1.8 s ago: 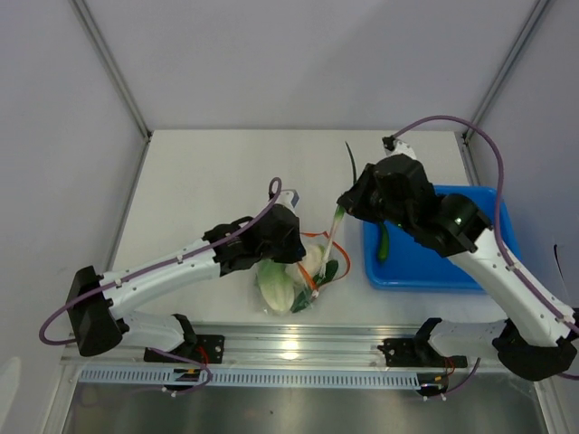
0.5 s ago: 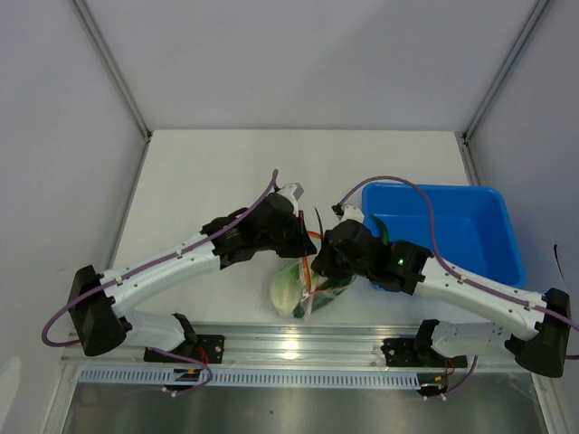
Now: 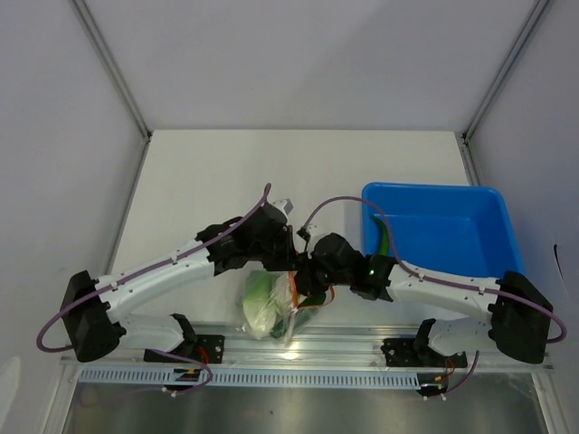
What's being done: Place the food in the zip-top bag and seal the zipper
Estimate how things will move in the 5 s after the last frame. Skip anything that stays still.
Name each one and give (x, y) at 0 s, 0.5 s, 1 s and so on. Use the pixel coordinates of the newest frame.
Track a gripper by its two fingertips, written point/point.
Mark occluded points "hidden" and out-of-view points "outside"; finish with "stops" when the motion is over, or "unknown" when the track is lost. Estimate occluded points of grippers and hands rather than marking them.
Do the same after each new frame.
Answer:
clear zip-top bag with orange zipper: (283, 300) (269, 308) (299, 268) (306, 269) (309, 269) (309, 264) (308, 266) (303, 270) (327, 264) (316, 272) (310, 276)
green onion: (302, 294) (307, 300) (344, 295) (348, 289) (349, 291) (351, 294) (350, 294) (343, 290) (348, 263) (328, 263) (319, 267)
robot's left gripper: (301, 266)/(301, 266) (294, 269)/(294, 269) (309, 251)/(309, 251) (313, 246)/(313, 246) (318, 245)/(318, 245) (314, 244)/(314, 244) (314, 244)/(314, 244) (312, 245)/(312, 245) (321, 250)/(321, 250) (295, 276)/(295, 276) (287, 272)/(287, 272)
robot's right gripper: (291, 290)/(293, 289) (286, 311)/(302, 298) (293, 299)/(317, 283) (328, 280)/(353, 274) (352, 283)/(373, 284) (362, 254)/(376, 256) (343, 270)/(353, 268) (351, 271)/(352, 271) (346, 241)/(346, 241) (315, 257)/(315, 257) (297, 253)/(323, 243)

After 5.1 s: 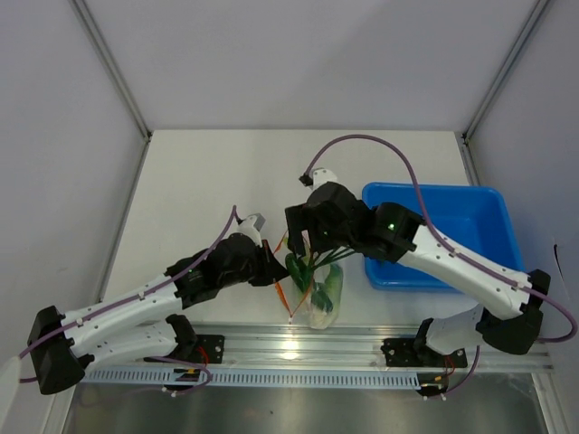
green onion: (318, 268) (315, 264) (317, 266) (317, 266) (310, 266) (306, 264) stops
robot's left gripper: (287, 272)/(287, 272) (287, 271)/(287, 271) (287, 272)/(287, 272) (288, 273)/(288, 273) (283, 277)/(283, 277) (278, 282)/(278, 282) (283, 277)/(283, 277) stops
robot's right gripper: (290, 244)/(320, 233) (308, 280)/(335, 269) (293, 285)/(311, 278) (290, 278)/(296, 276) (288, 282)/(290, 281) (290, 291)/(297, 288) (285, 290)/(313, 276) (290, 280)/(318, 266) (292, 259)/(315, 253) (298, 262)/(304, 261) (302, 272)/(305, 271)

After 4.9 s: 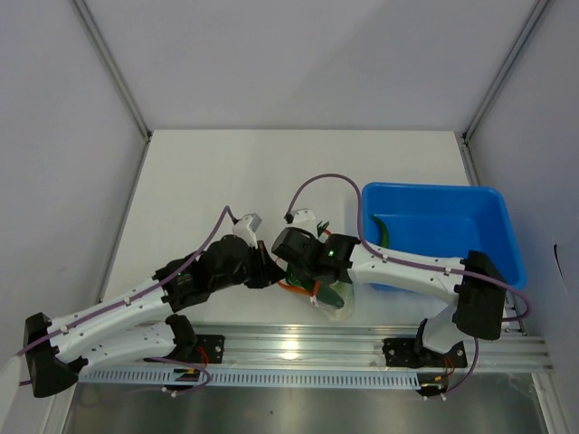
clear zip-top bag with orange zipper: (319, 277) (319, 278) (319, 277) (318, 277) (320, 285) (320, 293) stops
robot's right gripper: (298, 268)/(301, 268) (292, 258)/(308, 254) (292, 252)/(314, 248) (297, 251)/(306, 250) (298, 270)/(300, 270) (291, 273)/(315, 265) (305, 255)/(332, 247) (392, 218)/(420, 227) (376, 225)/(400, 230) (373, 229)/(392, 232) (383, 231)/(388, 232)

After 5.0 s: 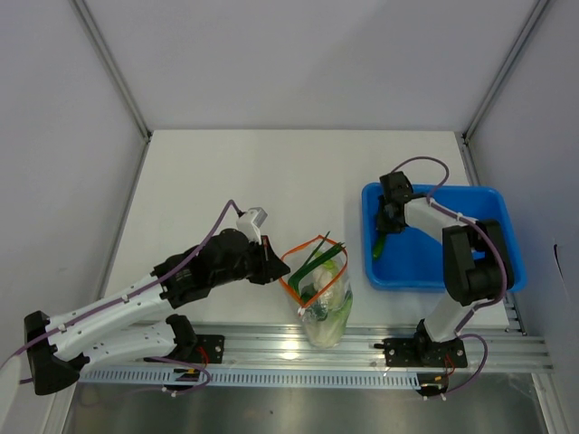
clear zip-top bag with orange zipper: (319, 290) (319, 290) (319, 290) (318, 290) (318, 290) (318, 290) (318, 289) (317, 288) (316, 286) (313, 273) (314, 262)
green onion: (311, 267) (311, 267) (311, 267) (309, 266) (309, 266) (309, 265) (309, 264) (310, 264) (311, 262) (309, 249) (309, 238)
green chili pepper: (381, 235) (397, 225) (346, 223) (326, 256) (328, 273) (328, 283) (326, 285) (325, 286) (324, 286) (321, 278) (330, 265)
robot's right gripper: (381, 230)/(387, 231) (400, 215)/(406, 217) (348, 206)/(355, 205) (321, 242)/(327, 239) (315, 258)/(322, 254) (318, 269)/(324, 266) (297, 266)/(324, 251) (338, 236)/(374, 233) (341, 264)/(349, 263) (321, 252)/(321, 252) (334, 237)/(334, 237)

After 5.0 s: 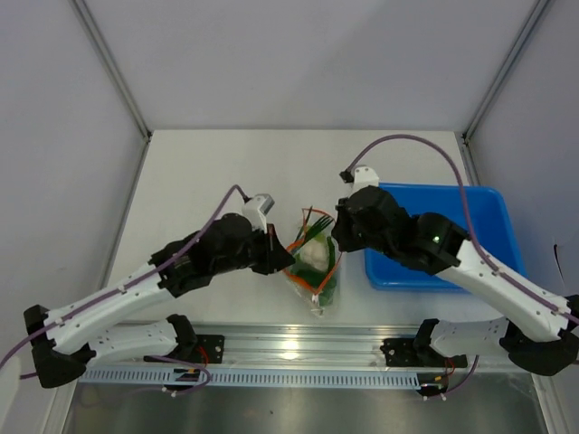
clear zip-top bag with orange zipper: (314, 261) (312, 249) (314, 243) (324, 261) (324, 255) (321, 261) (317, 262) (313, 263) (309, 264) (306, 265) (302, 266)
green onion: (308, 238) (308, 223) (309, 216) (315, 240) (315, 239) (312, 240) (309, 239) (306, 238) (303, 238) (300, 237) (297, 236)
green chili pepper: (330, 264) (329, 251) (331, 244) (344, 261) (343, 255) (338, 269) (334, 270) (330, 271) (326, 272) (322, 274) (318, 275)
robot's left gripper: (293, 259)/(293, 259) (299, 270)/(299, 270) (282, 233)/(282, 233) (295, 244)/(295, 244) (290, 274)/(290, 274) (279, 232)/(279, 232) (292, 266)/(292, 266) (297, 261)/(297, 261) (289, 256)/(289, 256) stops
robot's right gripper: (334, 233)/(334, 233) (343, 246)/(343, 246) (350, 216)/(350, 216) (346, 215)/(346, 215) (349, 233)/(349, 233) (352, 210)/(352, 210) (333, 235)/(333, 235) (299, 244)/(306, 241) (302, 241)/(332, 227) (309, 292)/(333, 272) (310, 281)/(325, 271)

